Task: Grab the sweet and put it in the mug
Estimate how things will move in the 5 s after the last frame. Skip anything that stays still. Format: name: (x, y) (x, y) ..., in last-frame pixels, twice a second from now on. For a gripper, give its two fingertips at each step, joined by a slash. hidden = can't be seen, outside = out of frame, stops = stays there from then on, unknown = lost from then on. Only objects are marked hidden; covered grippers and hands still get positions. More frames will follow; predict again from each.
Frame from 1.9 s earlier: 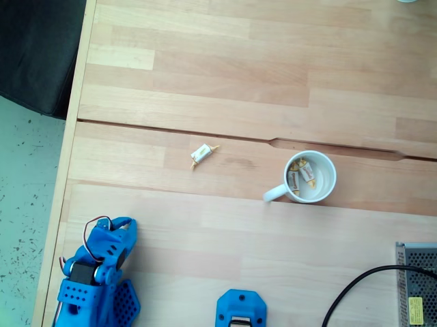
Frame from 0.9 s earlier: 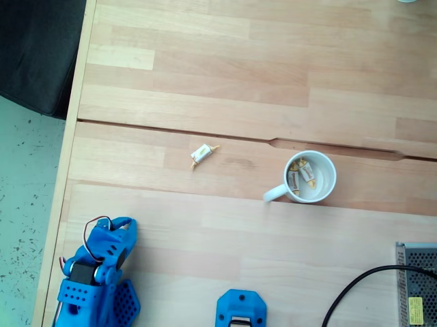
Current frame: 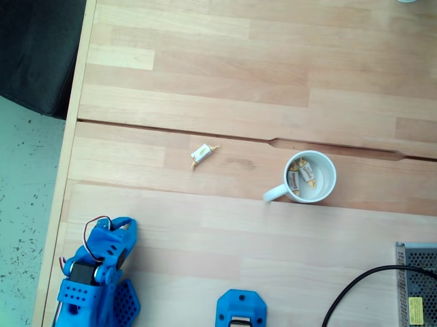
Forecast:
gripper: (131, 220)/(131, 220) (131, 220)/(131, 220) (131, 220)/(131, 220) (131, 220)/(131, 220) (130, 224)/(130, 224) (128, 232)/(128, 232) (147, 194)/(147, 194) (155, 185)/(155, 185) (185, 175)/(178, 159) (196, 166)/(184, 152) (203, 160)/(192, 146)

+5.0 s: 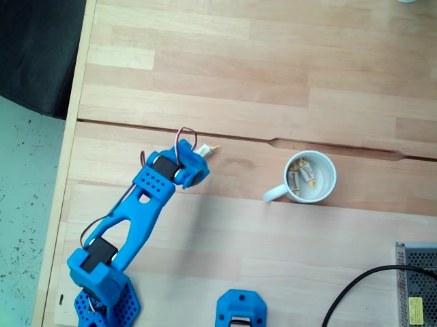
white and gold wrapped sweet: (202, 154) (203, 154) (203, 154) (203, 153) (203, 152) (202, 152) (202, 152) (202, 152) (207, 138) (233, 139) (276, 188)
gripper: (203, 160)/(192, 146) (211, 167)/(200, 153) (211, 170)/(200, 156) (212, 149)/(201, 135) (211, 151)/(200, 138) (210, 152)/(199, 139) (210, 152)/(199, 139) (209, 152)/(205, 148) (212, 143)/(209, 139) (238, 125)/(234, 121) (294, 193)/(292, 187)

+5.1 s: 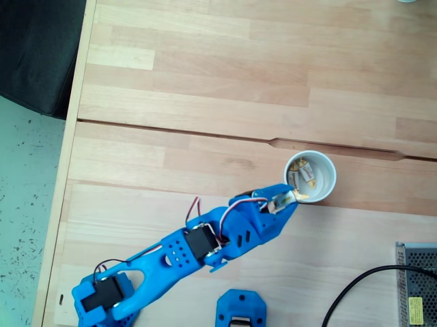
white and gold wrapped sweet: (285, 200) (300, 203) (304, 189) (307, 174) (310, 167) (312, 171) (314, 174) (314, 174) (310, 189) stops
gripper: (297, 200)/(295, 194) (312, 203)/(311, 197) (328, 196)/(326, 190) (317, 160)/(315, 155) (325, 173)/(323, 168) (325, 173)/(323, 168) (326, 173)/(324, 167) (327, 174)/(324, 167) (328, 174)/(321, 156) (325, 176)/(325, 175) (254, 138)/(254, 138)

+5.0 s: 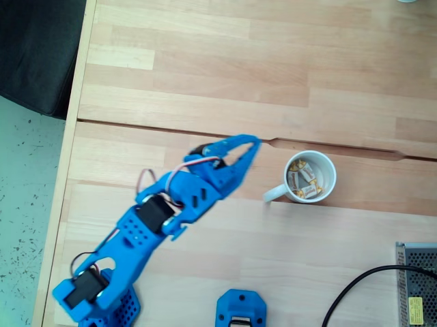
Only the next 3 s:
gripper: (254, 138)/(254, 138) (181, 158)/(181, 158) (146, 206)/(146, 206) (130, 213)/(130, 213) stops

